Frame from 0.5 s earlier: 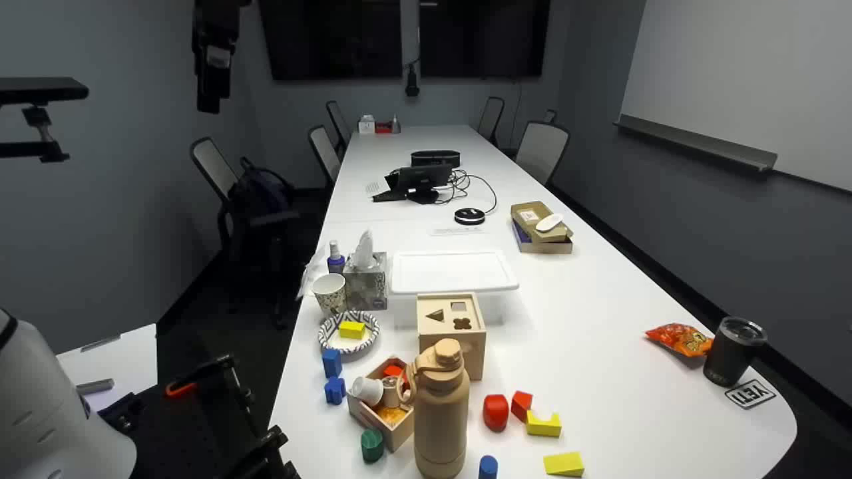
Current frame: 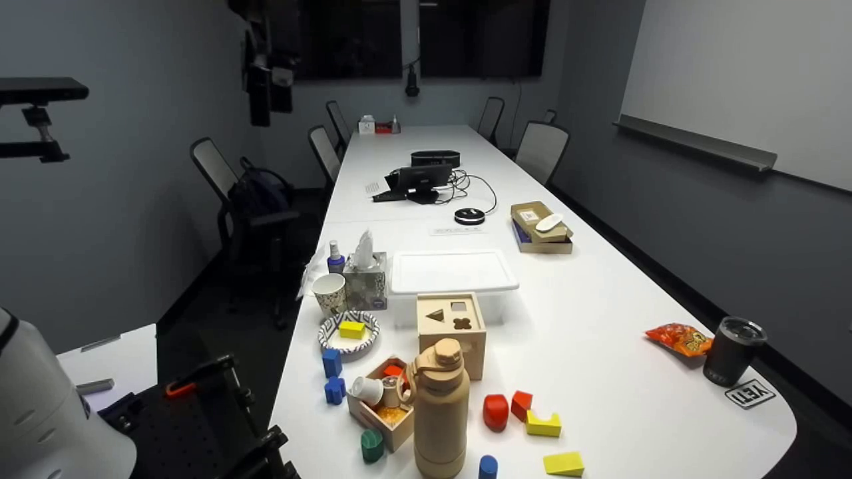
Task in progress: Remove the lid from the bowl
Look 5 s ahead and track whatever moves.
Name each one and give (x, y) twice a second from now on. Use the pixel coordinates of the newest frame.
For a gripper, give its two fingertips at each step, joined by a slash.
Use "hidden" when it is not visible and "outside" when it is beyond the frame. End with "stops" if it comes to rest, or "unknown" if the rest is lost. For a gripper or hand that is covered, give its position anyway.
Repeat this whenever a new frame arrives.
white rectangular lid: (453, 271) (453, 271) (453, 271) (453, 271) (453, 271) (453, 271) (453, 271) (455, 270) (459, 270) (466, 268) (474, 264)
gripper: (291, 114)/(268, 126) (430, 173)/(389, 181) (460, 211)/(420, 214) (432, 224)/(395, 228) (411, 251)/(376, 255) (416, 268)/(382, 273) (419, 275)/(387, 283) (424, 276)/(393, 286) (431, 283)/(400, 294) (441, 285)/(410, 296) (455, 286)/(425, 296)

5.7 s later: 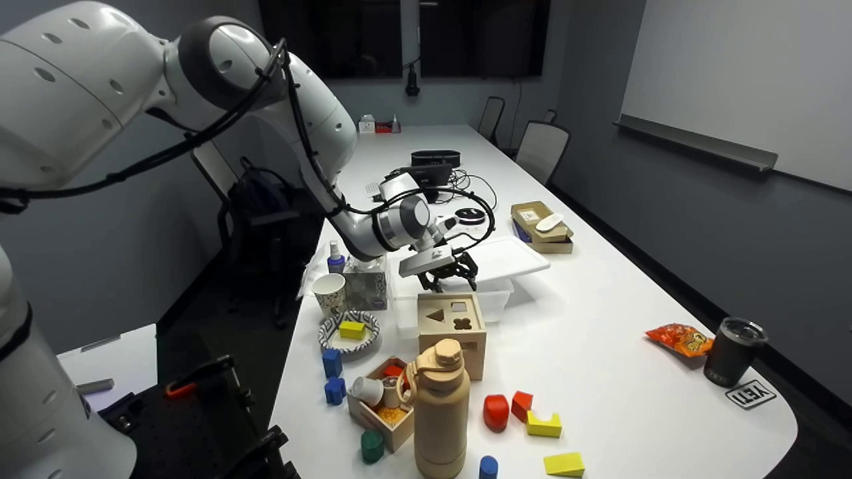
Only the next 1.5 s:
gripper: (474, 287)/(444, 296) (472, 291)/(442, 298) (450, 280)/(417, 282) (452, 236)/(417, 236)

